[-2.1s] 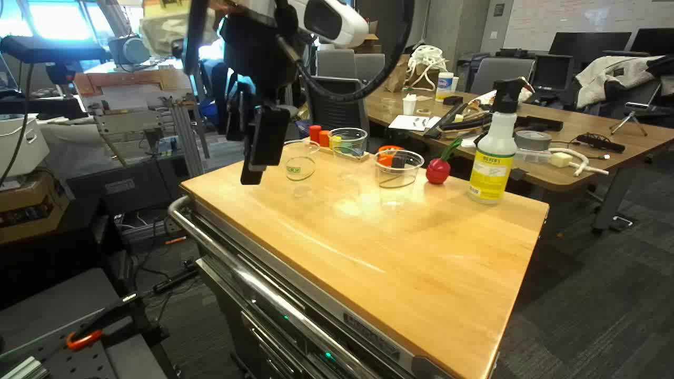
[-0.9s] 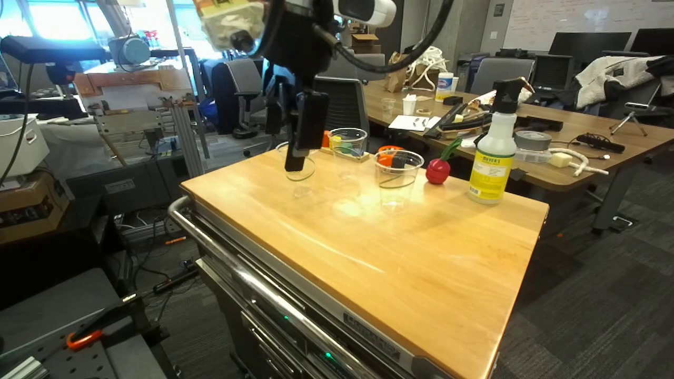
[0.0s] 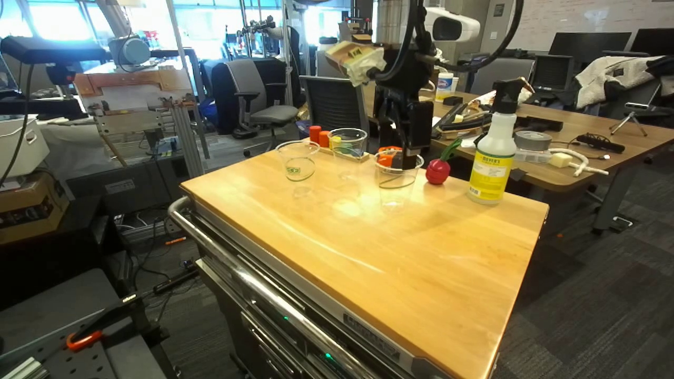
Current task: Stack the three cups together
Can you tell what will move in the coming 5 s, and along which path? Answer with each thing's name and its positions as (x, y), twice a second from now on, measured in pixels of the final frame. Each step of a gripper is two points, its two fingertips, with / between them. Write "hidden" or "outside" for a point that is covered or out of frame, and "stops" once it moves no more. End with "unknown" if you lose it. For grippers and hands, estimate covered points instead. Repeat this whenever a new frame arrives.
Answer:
clear plastic cup: (396, 179) (396, 179) (401, 180) (403, 177) (390, 142) (364, 96) (343, 117) (341, 137) (343, 153) stops
gripper: (408, 169)/(386, 149) (418, 191)/(399, 172) (418, 190)/(412, 183) (416, 184)/(415, 182) (412, 151)/(411, 149) (373, 88)/(372, 88) (348, 115)/(346, 114) (349, 133)/(348, 132) (355, 140)/(345, 132) (365, 135)/(346, 121) (365, 147)/(345, 133)

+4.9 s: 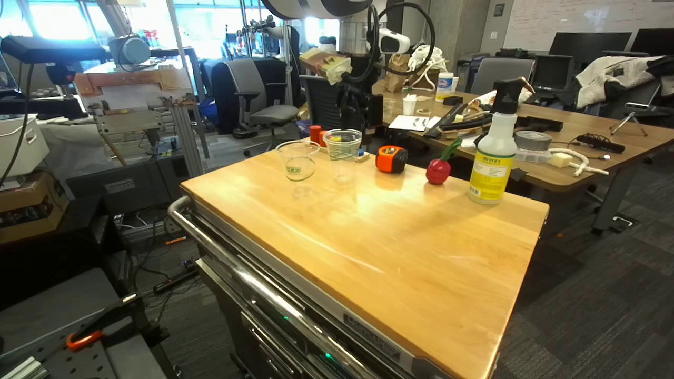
clear plastic cup: (343, 154) (343, 154) (341, 156) (346, 150) (347, 118) (341, 86) (317, 74) (299, 99) (291, 123) (284, 130) (281, 142)
clear plastic cup: (344, 156) (344, 156) (343, 158) (347, 154) (348, 121) (342, 90) (318, 78) (300, 104) (292, 127) (286, 134) (283, 146)
gripper: (366, 145)/(346, 131) (361, 162)/(343, 149) (355, 171)/(349, 166) (354, 164)/(353, 164) (360, 143)/(359, 142) (350, 77)/(350, 77) (322, 67)/(321, 66) (305, 100)/(305, 99) (304, 129)/(303, 129) (294, 132)/(293, 132) (289, 148)/(287, 147)

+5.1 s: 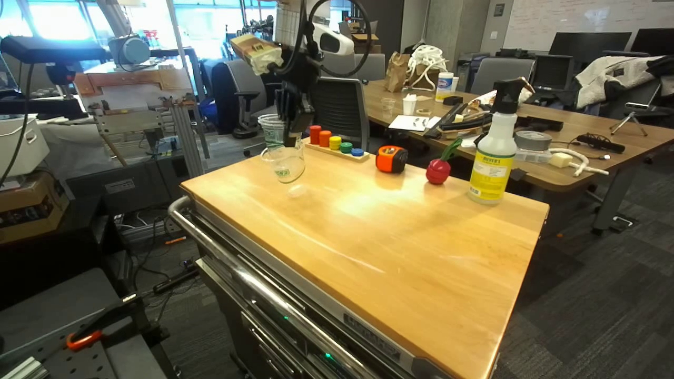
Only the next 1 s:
clear plastic cup: (281, 143) (288, 153) (292, 164)
clear plastic cup: (283, 147) (289, 158) (293, 167)
gripper: (290, 148)/(289, 147) (299, 153)/(296, 149) (310, 144)/(294, 131)

